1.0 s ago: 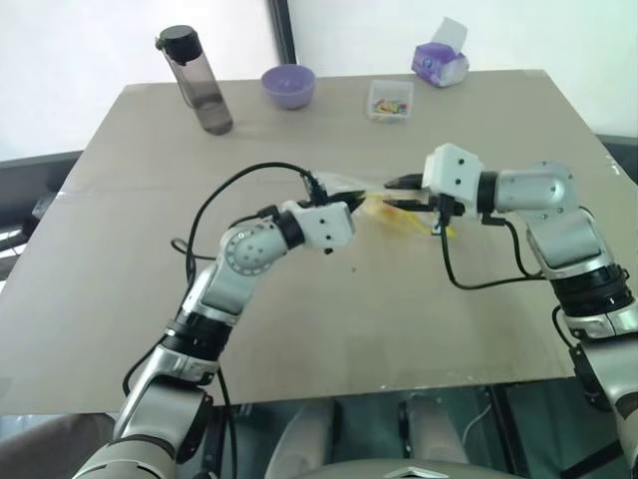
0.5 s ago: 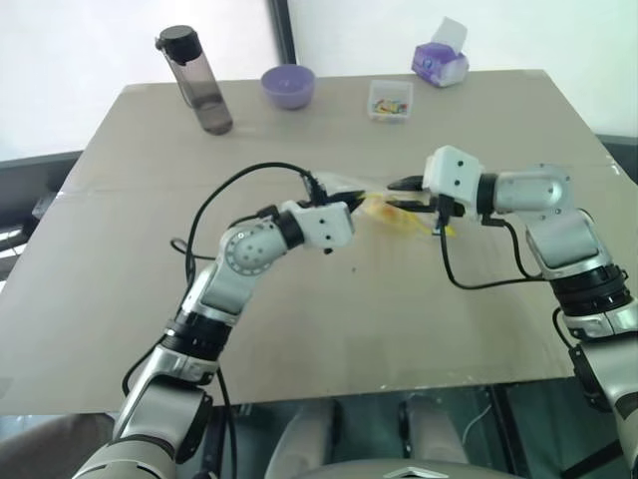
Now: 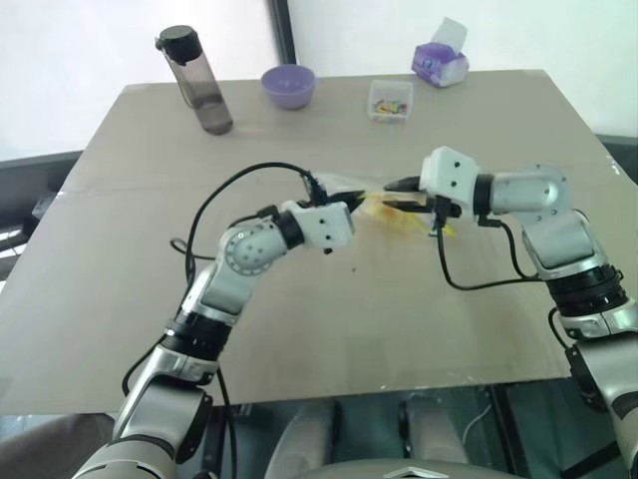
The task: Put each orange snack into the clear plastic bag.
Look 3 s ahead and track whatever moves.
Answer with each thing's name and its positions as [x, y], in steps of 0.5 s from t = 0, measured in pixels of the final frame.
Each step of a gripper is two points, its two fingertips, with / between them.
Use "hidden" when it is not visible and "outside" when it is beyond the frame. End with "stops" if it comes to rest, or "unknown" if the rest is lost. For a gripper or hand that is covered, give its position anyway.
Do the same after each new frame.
clear plastic zip bag: [386, 205] [379, 205] [372, 205] [373, 205] [375, 205] [376, 205] [401, 128]
yellow-orange snack: [390, 213] [386, 211] [382, 209] [383, 208] [385, 208] [385, 207] [415, 145]
left gripper: [365, 192]/[364, 197] [353, 192]/[352, 198] [341, 193]/[340, 199] [336, 194]/[335, 199] [335, 195]/[334, 200] [335, 195]/[334, 200] [363, 89]/[363, 95]
right gripper: [384, 188]/[382, 203] [384, 190]/[383, 202] [385, 193]/[385, 201] [409, 195]/[409, 202] [422, 197]/[422, 205] [428, 198]/[428, 205] [467, 90]/[464, 97]

